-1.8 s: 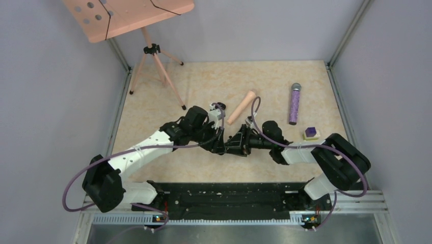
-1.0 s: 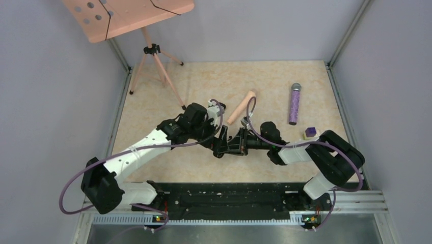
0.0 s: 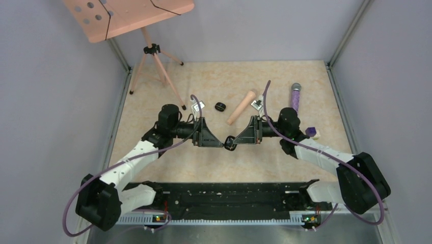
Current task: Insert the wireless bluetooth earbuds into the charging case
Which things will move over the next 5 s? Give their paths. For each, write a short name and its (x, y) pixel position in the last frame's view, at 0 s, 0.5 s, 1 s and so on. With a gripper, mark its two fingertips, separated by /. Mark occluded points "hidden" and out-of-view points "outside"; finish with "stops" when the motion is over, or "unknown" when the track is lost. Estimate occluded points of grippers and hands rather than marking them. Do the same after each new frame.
black charging case: (230, 143) (229, 143) (228, 144) (229, 139) (229, 137) (229, 133) (229, 131) (229, 131) (229, 131) (229, 131) (233, 134)
robot's left gripper: (219, 144)/(222, 145) (226, 146)/(227, 146) (227, 146)/(228, 146) (227, 142)/(228, 141) (227, 138)/(227, 138) (227, 135)/(228, 135) (228, 132)/(229, 132) (228, 132)/(229, 131) (228, 133)/(229, 132) (228, 132)/(228, 132) (226, 138)/(230, 135)
robot's right gripper: (233, 141)/(233, 141) (230, 141)/(230, 141) (229, 143)/(229, 143) (233, 140)/(236, 138) (238, 142)/(242, 141) (239, 132)/(241, 131) (235, 133)/(235, 132) (232, 132)/(232, 131) (231, 132)/(231, 131) (231, 132)/(231, 131) (235, 135)/(236, 135)

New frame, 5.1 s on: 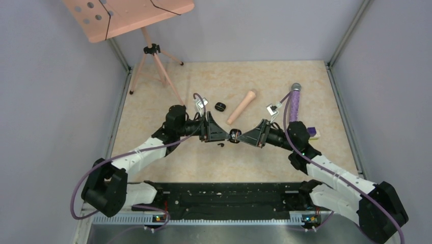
black charging case: (235, 135) (235, 137) (236, 138) (237, 138) (241, 137) (253, 139) (254, 146) stops
robot's left gripper: (225, 139)/(230, 136) (223, 139)/(230, 136) (226, 142)/(233, 139) (224, 143)/(232, 141) (218, 142)/(228, 141) (216, 143)/(226, 143) (224, 131)/(233, 132) (220, 137)/(227, 139) (218, 144)/(224, 146) (220, 143)/(223, 144) (212, 137)/(229, 143)
robot's right gripper: (237, 137)/(238, 137) (238, 138)/(239, 138) (237, 138)/(238, 139) (238, 139)/(239, 139) (241, 136)/(242, 137) (255, 139)/(256, 140) (255, 146)/(256, 147) stops

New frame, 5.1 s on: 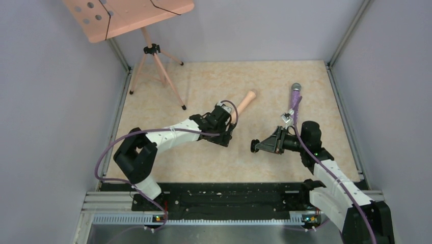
black charging case: (254, 146) (254, 146) (254, 146) (255, 146) (255, 146) (255, 146) (255, 145) (255, 144) (254, 144) (251, 146) (240, 136)
robot's left gripper: (212, 139)/(226, 144) (215, 136)/(227, 137) (217, 132)/(225, 133) (218, 132)/(225, 132) (219, 133)/(225, 133) (218, 134)/(224, 135) (218, 133)/(223, 134) (219, 133)/(222, 134) (218, 133)/(221, 134) (215, 126)/(218, 127) (215, 119)/(218, 120)
robot's right gripper: (256, 146)/(257, 146) (256, 146)/(257, 146) (256, 146)/(257, 146) (256, 146)/(257, 146) (256, 146)/(257, 147) (256, 146)/(257, 146) (256, 146)/(257, 146) (256, 144)/(257, 144) (256, 145)/(257, 145) (253, 146)/(253, 147) (241, 134)/(241, 136)

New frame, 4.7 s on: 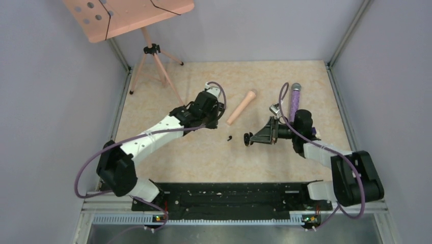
black charging case: (248, 139) (232, 134) (233, 135) (233, 132) (231, 126) (231, 120) (232, 117) (234, 114) stops
robot's left gripper: (213, 122)/(216, 123) (220, 118)/(222, 119) (225, 124)/(228, 126) (229, 127)/(231, 128) (230, 117)/(232, 119) (232, 108)/(234, 110) stops
robot's right gripper: (250, 139)/(250, 140) (236, 132)/(235, 133) (236, 133)/(235, 135) (236, 130)/(235, 132) (235, 125)/(234, 127) (235, 115)/(233, 118) (237, 114)/(235, 117) (237, 110)/(236, 113) stops

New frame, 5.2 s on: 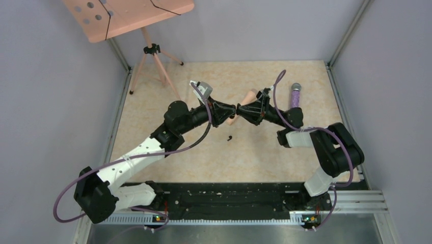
black charging case: (236, 111) (236, 111) (236, 111) (236, 112) (237, 112) (237, 111) (237, 111) (239, 124) (242, 142) (244, 144) (245, 140)
robot's left gripper: (233, 107)/(235, 109) (233, 108)/(235, 110) (235, 108)/(237, 110) (233, 106)/(235, 108) (234, 109)/(236, 111) (234, 109)/(237, 112) (232, 108)/(240, 116) (223, 106)/(234, 115) (214, 111)/(229, 114) (218, 136)/(230, 136) (220, 140)/(232, 139)
robot's right gripper: (238, 108)/(237, 111) (239, 107)/(237, 110) (239, 107)/(237, 110) (239, 107)/(237, 110) (240, 108)/(238, 110) (240, 108)/(238, 111) (240, 108)/(238, 111) (241, 114)/(239, 116) (246, 141)/(245, 142) (247, 148)/(247, 149) (247, 142)/(247, 142)

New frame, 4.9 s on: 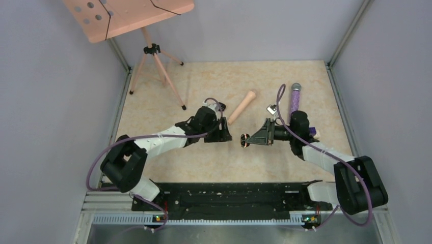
black charging case: (244, 140) (249, 142) (253, 144) (253, 144) (253, 144) (253, 144) (253, 144) (257, 143) (261, 142) (247, 146) (240, 140)
robot's left gripper: (219, 140)/(231, 139) (227, 135)/(237, 136) (227, 135)/(234, 138) (228, 137)/(232, 139) (231, 138)/(231, 138) (231, 136)/(231, 136) (229, 129)/(229, 129) (229, 129)/(230, 129) (227, 126)/(228, 126) (216, 129)/(225, 130) (212, 131)/(223, 130)
robot's right gripper: (246, 140)/(247, 140) (250, 143)/(250, 144) (254, 144)/(255, 145) (254, 143)/(255, 144) (254, 143)/(255, 144) (254, 143)/(255, 144) (254, 143)/(255, 144) (263, 133)/(265, 134) (261, 141)/(263, 142) (248, 145)/(249, 146) (241, 137)/(241, 138)

